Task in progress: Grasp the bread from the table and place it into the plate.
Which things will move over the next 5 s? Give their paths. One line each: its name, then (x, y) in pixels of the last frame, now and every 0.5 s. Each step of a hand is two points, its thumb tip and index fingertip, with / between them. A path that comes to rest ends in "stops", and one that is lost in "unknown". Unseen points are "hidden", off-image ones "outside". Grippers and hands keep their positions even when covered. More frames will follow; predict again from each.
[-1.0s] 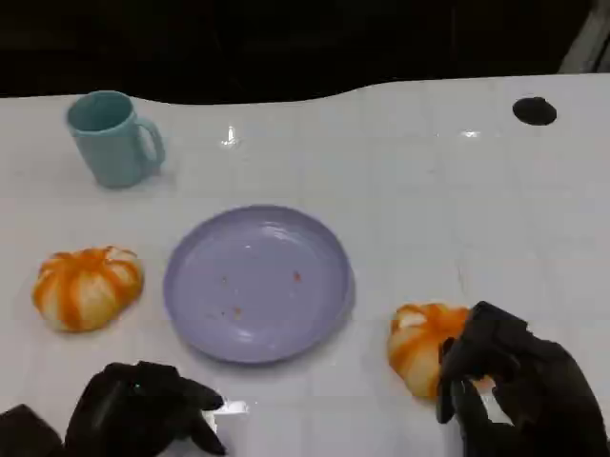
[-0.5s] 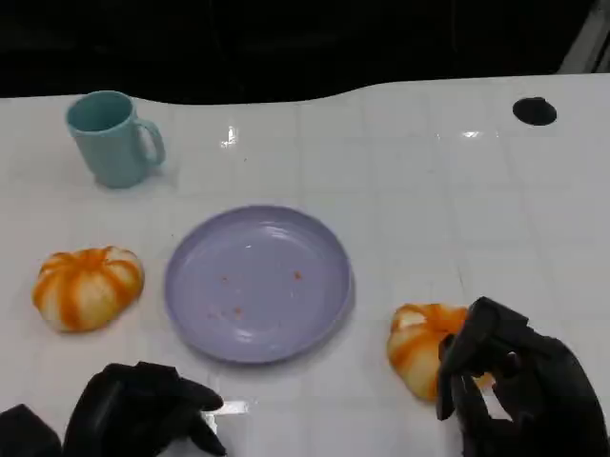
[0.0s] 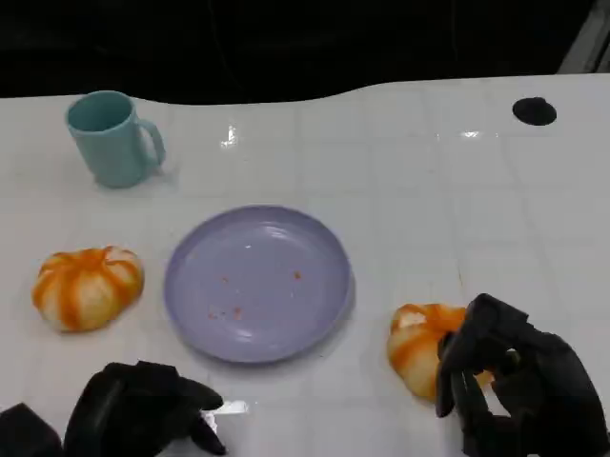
orange striped bread roll: (443, 351) (443, 351) (443, 351) (443, 351) (443, 351) (436, 345) (428, 338) (422, 324) (394, 293) (340, 271) (309, 254)
left robot hand: (224, 452)/(222, 402) (228, 451)/(224, 400) (229, 450)/(226, 398) (230, 449)/(228, 398) (230, 449)/(227, 398) (230, 449)/(227, 398) (230, 449)/(228, 398) (230, 449)/(228, 398) (229, 449)/(227, 398) (234, 449)/(232, 398) (237, 449)/(235, 398)
right robot hand: (456, 370)/(442, 414) (444, 349)/(421, 320) (471, 387)/(413, 297) (464, 403)/(396, 305) (456, 403)/(396, 315) (447, 389)/(395, 316) (437, 372)/(393, 314) (431, 365)/(396, 308) (400, 338)/(375, 278) (351, 316)/(321, 256) (321, 299)/(286, 241)

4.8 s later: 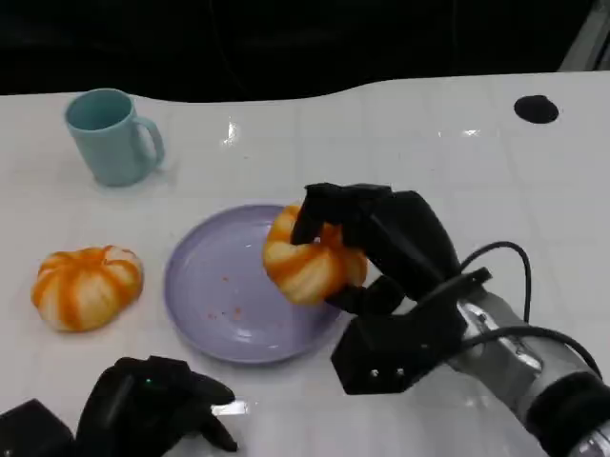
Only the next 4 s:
orange striped bread roll: (315, 253) (301, 254) (261, 288) (237, 308) stops
right robot hand: (326, 300)/(294, 242) (313, 297)/(274, 239) (294, 291)/(251, 224) (289, 288)/(249, 213) (319, 296)/(286, 226) (376, 322)/(351, 294) (445, 364)/(434, 400) (458, 384)/(447, 425) (460, 382)/(448, 422)

